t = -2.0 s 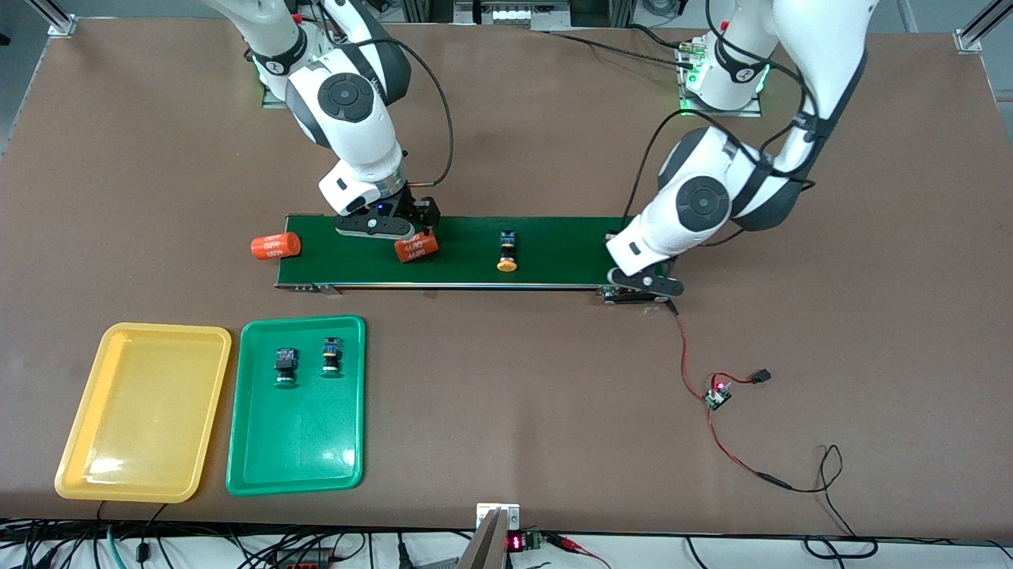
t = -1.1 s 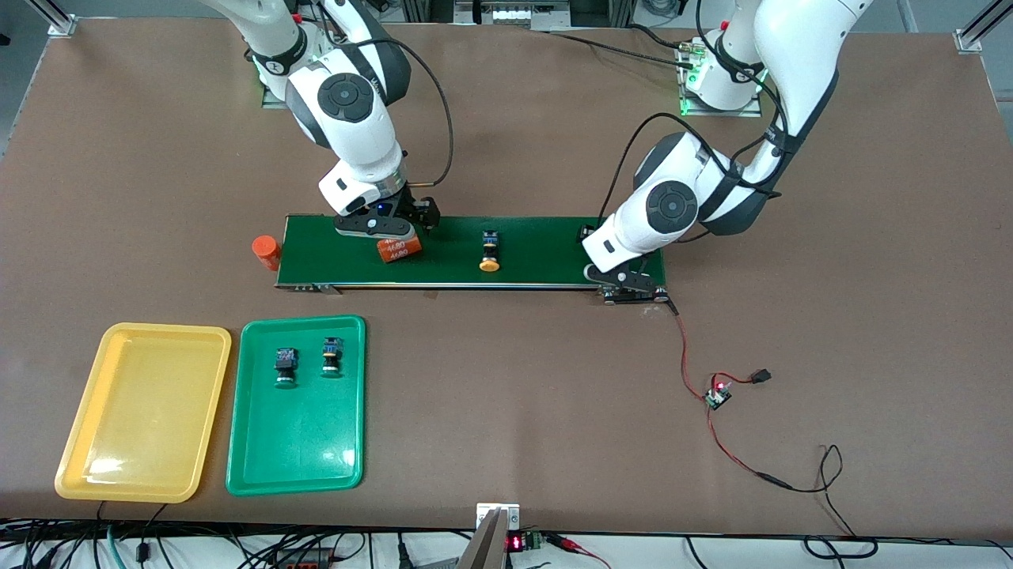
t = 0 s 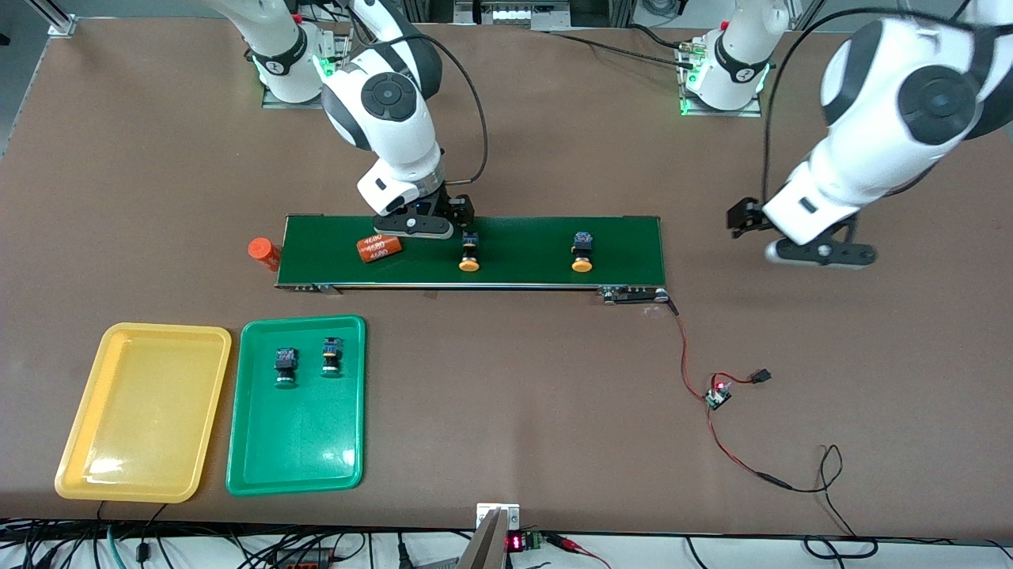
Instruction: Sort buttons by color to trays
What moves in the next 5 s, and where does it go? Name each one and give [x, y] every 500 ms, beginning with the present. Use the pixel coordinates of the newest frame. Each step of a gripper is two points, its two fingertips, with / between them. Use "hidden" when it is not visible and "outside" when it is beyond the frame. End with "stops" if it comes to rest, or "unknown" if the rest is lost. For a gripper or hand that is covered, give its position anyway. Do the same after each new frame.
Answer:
yellow push button: [469, 251] [460, 251] [452, 253] [444, 255] [422, 267] [297, 311] [168, 327] [133, 353] [139, 363] stops
yellow push button: [582, 251] [572, 251] [561, 251] [550, 251] [541, 251] [530, 251] [520, 251] [509, 251] [499, 251] [489, 251] [479, 251]
orange cylinder: [378, 247] [368, 245] [357, 245] [347, 245] [337, 245] [328, 245] [317, 245] [305, 245] [296, 243] [287, 243] [276, 258]
robot's left gripper: [735, 233]/[790, 237] [818, 180]/[880, 189] [827, 202]/[892, 211] [846, 194]/[911, 200] stops
robot's right gripper: [413, 227]/[458, 230] [421, 234]/[465, 237] [426, 240]/[468, 243] [435, 247]/[455, 248] [421, 260]/[437, 262] [299, 301]/[317, 303] [162, 319]/[179, 317] [131, 347]/[148, 344] [137, 358]/[153, 355] [119, 359]/[164, 354] [173, 296]/[220, 299]

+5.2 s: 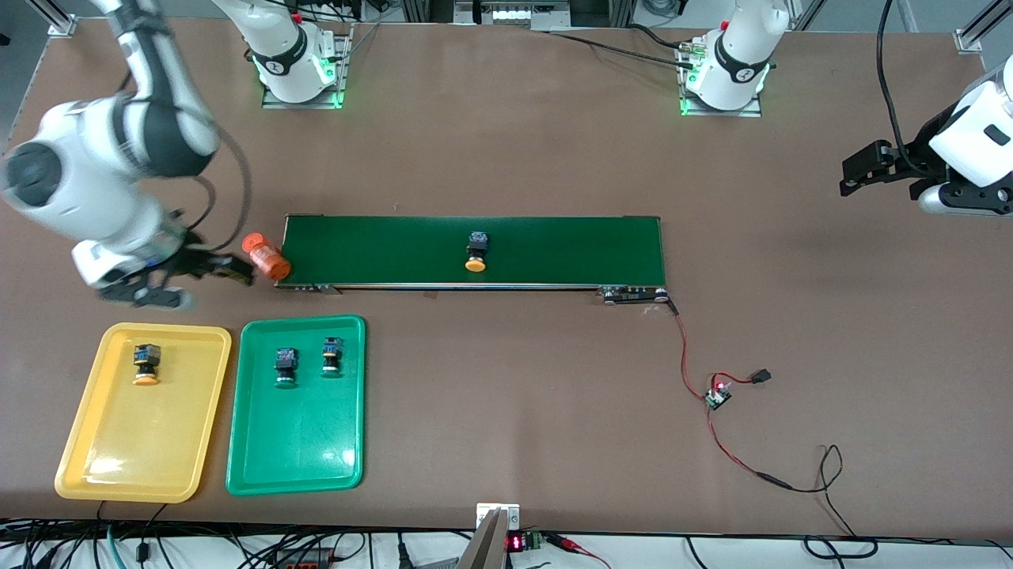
yellow push button: [476, 251] [467, 251] [457, 251] [447, 251] [438, 251] [427, 251] [419, 251] [396, 261] [342, 292] [249, 331] [187, 351]
orange cylinder: [260, 250] [263, 239] [266, 229] stops
orange cylinder: [272, 264] [224, 280] [176, 295] [139, 302] stops
robot's right gripper: [203, 276]/[249, 282] [312, 241]/[359, 241] [354, 238]/[400, 237] [375, 238]/[419, 241] [391, 234]/[434, 237] [399, 235]/[441, 237] [400, 252]/[429, 253] [400, 260]/[419, 261] [337, 295]/[359, 296] [238, 332]/[259, 331] [177, 351]/[199, 349]

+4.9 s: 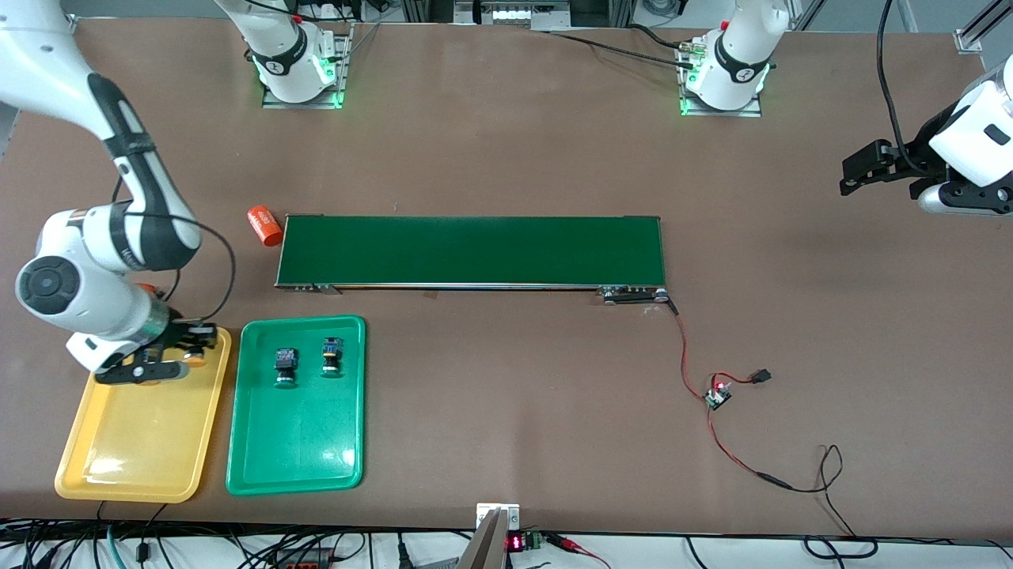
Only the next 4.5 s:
orange cylinder: [139, 302] [140, 302] [141, 302] [144, 302] [156, 302] stops
robot's right gripper: [188, 347]/[209, 345] [172, 357]/[192, 355] [175, 359]/[196, 358] [153, 365]/[198, 362] [118, 315]/[173, 314] [80, 201]/[147, 205] [70, 160]/[136, 167] [84, 157]/[148, 163] [85, 154]/[149, 160] [95, 187]/[157, 193]

